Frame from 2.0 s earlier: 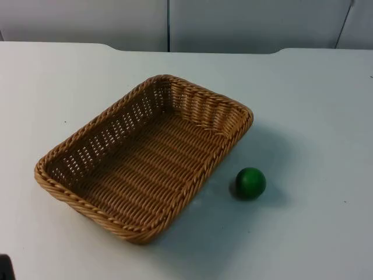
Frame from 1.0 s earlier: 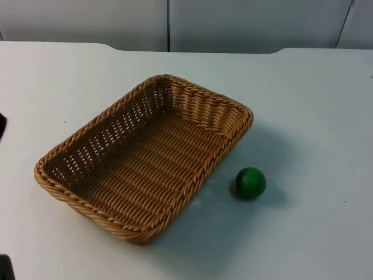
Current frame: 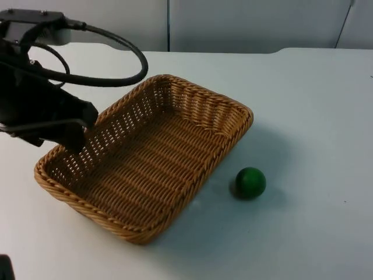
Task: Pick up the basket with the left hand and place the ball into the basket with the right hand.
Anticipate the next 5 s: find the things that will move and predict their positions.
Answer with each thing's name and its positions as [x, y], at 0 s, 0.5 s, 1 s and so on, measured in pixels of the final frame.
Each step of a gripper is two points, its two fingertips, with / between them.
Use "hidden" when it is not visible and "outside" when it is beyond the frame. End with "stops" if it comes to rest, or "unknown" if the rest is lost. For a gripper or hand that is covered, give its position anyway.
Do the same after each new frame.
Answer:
brown wicker basket: [144, 158] [144, 158] [144, 158] [144, 158] [130, 148] [124, 141] [117, 128] [117, 120] [118, 110] [120, 103] [121, 105]
left gripper: [78, 153]/[40, 146] [67, 170]/[30, 160] [64, 180]/[32, 171] [63, 183]/[44, 178] [55, 178]/[36, 174] [49, 168]/[30, 165] [40, 149]/[22, 147] [46, 138]/[29, 140] [51, 132]/[33, 138] [54, 127]/[36, 137] [55, 128]/[37, 138]

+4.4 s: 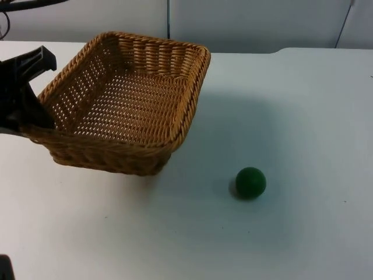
green ball: [251, 183] [251, 183] [251, 183] [251, 183] [251, 183] [251, 183] [251, 183] [251, 183] [251, 179] [250, 175] [259, 88]
right gripper: outside outside outside outside outside [323, 148]/[330, 124] [270, 175]/[269, 150] [237, 192]/[243, 165] [231, 194]/[243, 166] [228, 194]/[244, 166] [241, 105]/[257, 77]

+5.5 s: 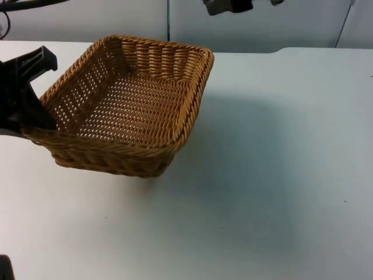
brown wicker basket: [122, 106] [120, 104] [115, 100] [114, 100] [114, 100] [114, 100] [121, 113] [129, 129] [139, 159] [139, 163] [139, 163]
green ball: hidden hidden [131, 76] [119, 95] [132, 96] [160, 86] [171, 88] [178, 93] [214, 136] [204, 131] [183, 121]
left gripper: [57, 129]/[38, 139] [55, 128]/[37, 138] [52, 125]/[34, 135] [52, 124]/[34, 135] [52, 124]/[34, 135] [52, 124]/[34, 135] [53, 134]/[35, 142] [53, 147]/[36, 150] [60, 169]/[38, 170] [72, 155]/[32, 158] [73, 125]/[34, 128]
right gripper: [209, 11]/[223, 0] [151, 58]/[168, 38] [113, 91]/[132, 65] [108, 85]/[132, 57] outside outside outside outside outside outside outside

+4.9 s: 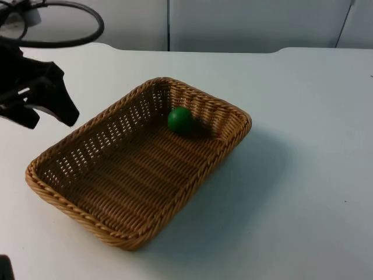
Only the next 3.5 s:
green ball: [181, 120] [193, 126] [193, 127] [186, 124] stops

